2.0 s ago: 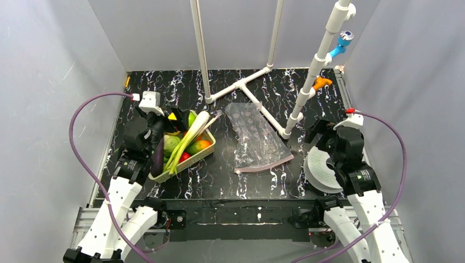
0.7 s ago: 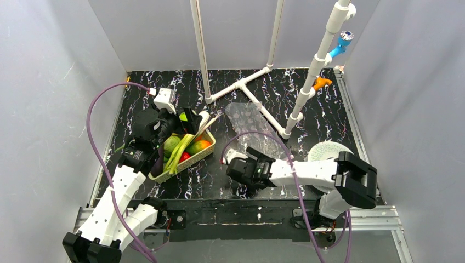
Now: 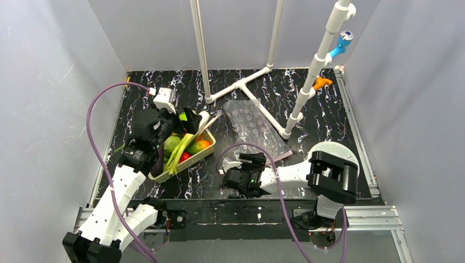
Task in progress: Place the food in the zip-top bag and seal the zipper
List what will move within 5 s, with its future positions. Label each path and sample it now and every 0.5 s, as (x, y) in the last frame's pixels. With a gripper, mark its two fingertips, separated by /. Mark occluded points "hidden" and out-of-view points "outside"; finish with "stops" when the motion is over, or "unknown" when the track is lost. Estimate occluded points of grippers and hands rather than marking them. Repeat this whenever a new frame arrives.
clear zip-top bag: (255, 136) (252, 131) (251, 131) (251, 131) (251, 131) (250, 130) (245, 127) (253, 121) (240, 128) (238, 125) (236, 128)
robot's left gripper: (181, 110)/(201, 116) (181, 110)/(201, 116) (181, 110)/(201, 116) (181, 111)/(201, 116) (181, 111)/(201, 116) (181, 111)/(201, 116) (183, 111)/(203, 117) (186, 113)/(206, 118) (211, 116)/(226, 126) (230, 134)/(241, 147) (227, 134)/(235, 143)
robot's right gripper: (258, 167)/(261, 154) (253, 157)/(253, 157) (261, 153)/(267, 143) (259, 149)/(278, 155) (261, 148)/(272, 160) (265, 145)/(269, 156) (262, 148)/(262, 148) (264, 126)/(264, 126) (264, 121)/(264, 121) (239, 127)/(239, 127) (238, 126)/(238, 126)

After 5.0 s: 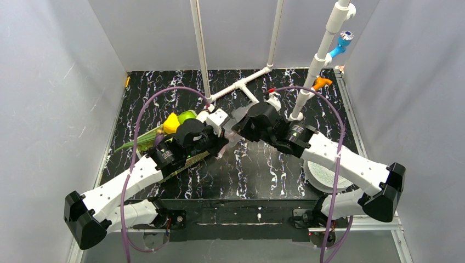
clear zip-top bag: (236, 128) (240, 129) (240, 130) (246, 133) (281, 135) (269, 148) (248, 149) (242, 146) (250, 151) (265, 161) (262, 160)
robot's left gripper: (230, 139)/(230, 139) (232, 141)/(232, 141) (233, 142)/(233, 142) (229, 135)/(241, 149) (208, 122)/(227, 135) (208, 123)/(228, 136) (227, 138)/(240, 148) (222, 133)/(223, 133) (248, 144)/(248, 144) (224, 154)/(224, 154) (202, 150)/(223, 153)
robot's right gripper: (233, 127)/(236, 129) (253, 132)/(267, 134) (241, 131)/(253, 135) (257, 133)/(257, 133) (300, 139)/(300, 139) (251, 146)/(251, 146) (240, 141)/(240, 141) (245, 145)/(245, 145) (259, 146)/(259, 146) (247, 154)/(247, 154) (245, 153)/(245, 153)

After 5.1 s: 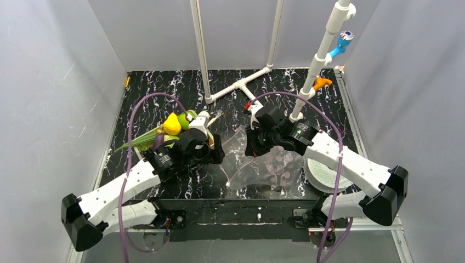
clear zip-top bag: (262, 160) (239, 160) (242, 158) (253, 155) (262, 153) (262, 155) (262, 156) (262, 156) (259, 157) (260, 158) (254, 158)
purple eggplant: (158, 154) (158, 154) (158, 154) (158, 154) (158, 154) (158, 154) (157, 154) (151, 136) (200, 127) (222, 154) (226, 151)
robot's left gripper: (207, 152)/(225, 154) (170, 131)/(194, 132) (195, 140)/(211, 147) (193, 140)/(209, 146) (149, 125)/(172, 122) (146, 131)/(167, 129) (154, 134)/(166, 133) (155, 130)/(162, 130) (141, 105)/(149, 105) (203, 111)/(205, 113) (223, 134)/(226, 140)
robot's right gripper: (246, 153)/(246, 153) (242, 152)/(242, 152) (244, 149)/(244, 149) (247, 142)/(247, 142) (250, 145)/(250, 145) (251, 146)/(251, 146) (250, 149)/(250, 149) (249, 150)/(249, 150) (248, 150)/(248, 150) (240, 151)/(240, 151) (237, 152)/(237, 152)

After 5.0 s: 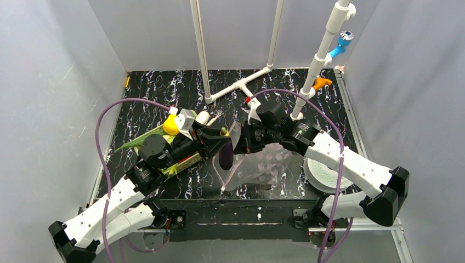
clear zip-top bag: (254, 158) (252, 153) (249, 146) stops
purple eggplant: (226, 151) (227, 151) (235, 151) (248, 163) (254, 169) (253, 165) (251, 161) stops
robot's left gripper: (227, 131)/(230, 137) (228, 133)/(231, 138) (224, 132)/(234, 142) (209, 126)/(224, 134) (225, 140)/(227, 142) (232, 134)/(232, 134) (216, 133)/(230, 142) (170, 124)/(194, 130) (180, 130)/(196, 135) (183, 139)/(192, 143) (185, 141)/(188, 142)
robot's right gripper: (234, 151)/(234, 151) (234, 143)/(234, 143) (237, 136)/(237, 136) (239, 136)/(239, 136) (241, 137)/(241, 137) (251, 128)/(251, 128) (253, 132)/(253, 132) (254, 136)/(254, 136) stops

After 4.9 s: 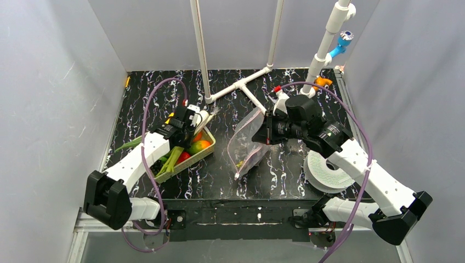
clear zip-top bag: (250, 144) (251, 142) (255, 134) (250, 130) (248, 132) (246, 134) (240, 131) (235, 127) (234, 131) (237, 133) (239, 136)
purple eggplant: (251, 158) (251, 157) (255, 149) (253, 137) (251, 139) (249, 141) (240, 136) (236, 129) (237, 136) (242, 140) (245, 145)
celery bunch with white base: (185, 142) (183, 130) (208, 130) (220, 151) (218, 158) (216, 164) (215, 171) (216, 171) (219, 163) (229, 157) (231, 153)
robot's left gripper: (184, 140)/(187, 141) (177, 123)/(181, 124) (210, 133)/(212, 135) (222, 153)/(223, 154) (216, 164)/(219, 164) (219, 164)/(220, 164) (219, 174)/(220, 174) (220, 168)/(222, 168) (226, 150)/(228, 149) (240, 148)/(242, 147) (227, 139)/(230, 138)
robot's right gripper: (253, 138)/(253, 138) (252, 137)/(252, 137) (256, 125)/(256, 125) (249, 121)/(249, 121) (248, 121)/(248, 121) (243, 125)/(243, 125) (240, 124)/(240, 124) (239, 122)/(239, 122) (235, 127)/(235, 127) (240, 133)/(240, 133) (233, 143)/(233, 143)

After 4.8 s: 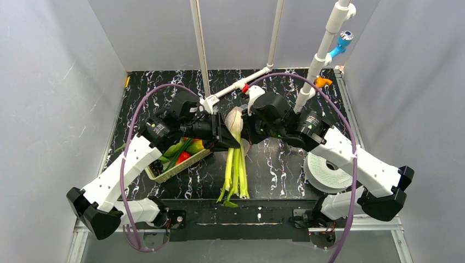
clear zip-top bag: (239, 134) (240, 139) (237, 145) (235, 149) (235, 149) (235, 150) (236, 149) (236, 150) stops
purple eggplant: (245, 142) (245, 148) (244, 158) (243, 163) (243, 163) (243, 163) (243, 163) (243, 164) (244, 164) (246, 162) (248, 161)
celery bunch with white base: (235, 154) (226, 152) (225, 154) (228, 158) (229, 160) (228, 161) (228, 161) (229, 161) (230, 162) (231, 159) (231, 157)
robot's left gripper: (237, 148)/(240, 147) (227, 137)/(230, 136) (224, 137)/(235, 135) (214, 146)/(223, 152) (214, 161)/(220, 168) (218, 156)/(222, 160) (227, 151)/(231, 155) (223, 158)/(228, 161) (224, 163)/(233, 169) (222, 160)/(233, 163) (225, 165)/(226, 166)
robot's right gripper: (241, 136)/(241, 136) (232, 144)/(232, 144) (231, 143)/(231, 143) (229, 143)/(229, 143) (228, 144)/(228, 144) (228, 143)/(228, 143) (230, 143)/(230, 143) stops

